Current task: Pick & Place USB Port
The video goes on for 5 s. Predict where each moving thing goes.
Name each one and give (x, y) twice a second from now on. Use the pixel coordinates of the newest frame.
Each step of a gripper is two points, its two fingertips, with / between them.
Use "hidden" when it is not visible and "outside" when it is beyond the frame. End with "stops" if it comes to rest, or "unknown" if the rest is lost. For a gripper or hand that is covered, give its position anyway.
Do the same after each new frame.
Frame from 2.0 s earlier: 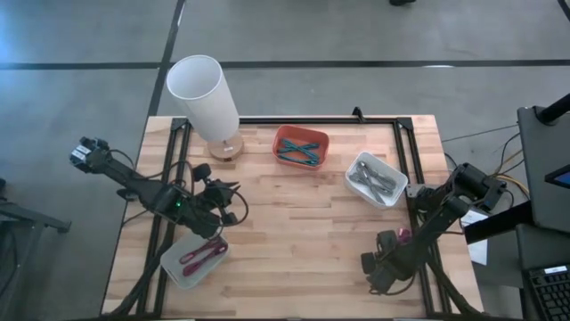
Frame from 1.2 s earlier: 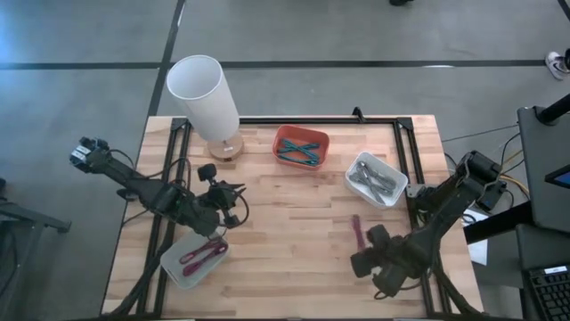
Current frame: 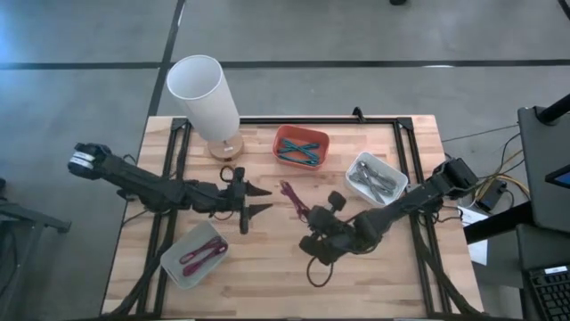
purple coiled USB cable: (296, 202) (289, 196) (291, 197) (292, 198) (290, 197) (284, 195) (265, 193) (227, 209) (202, 243) (197, 247) (193, 250)
robot's left gripper: (271, 193)/(272, 203) (284, 197)/(286, 207) (293, 193)/(295, 202) (293, 195)/(294, 197) (293, 196)/(294, 196) (291, 195)/(291, 195) (266, 196)/(266, 196) (228, 212)/(228, 212) (201, 245)/(201, 245) (195, 252)/(195, 253) (192, 249)/(193, 250)

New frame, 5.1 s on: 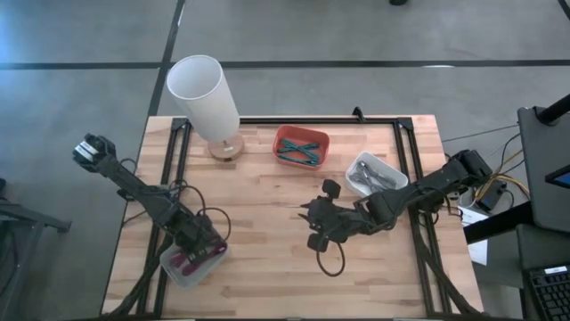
robot's left gripper: (193, 248)/(194, 250) (199, 253)/(200, 256) (229, 233)/(230, 236) (234, 198)/(235, 201) (218, 176)/(219, 179) (213, 169)/(215, 171) (209, 165)/(211, 167) (218, 176)/(220, 178) (214, 172)/(215, 175) (216, 165)/(217, 167) (215, 163)/(216, 165)
robot's right gripper: (300, 213)/(302, 207) (300, 213)/(301, 207) (298, 212)/(299, 206) (308, 205)/(309, 200) (328, 199)/(328, 193) (335, 185)/(335, 180) (342, 180)/(342, 174) (343, 179)/(343, 174) (343, 176)/(343, 171) (350, 174)/(350, 169) (360, 177)/(360, 173)

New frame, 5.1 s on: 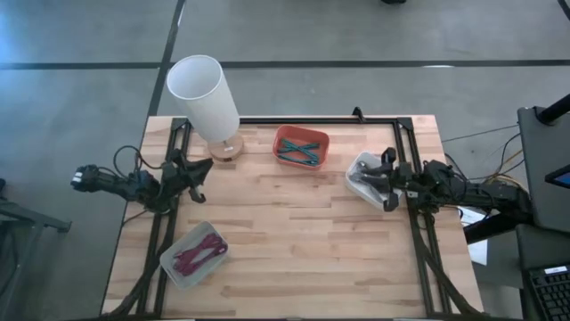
robot's left gripper: (215, 162)/(216, 164) (213, 158)/(215, 160) (220, 168)/(221, 170) (225, 183)/(226, 186) (224, 170)/(225, 173) (226, 174)/(227, 176) stops

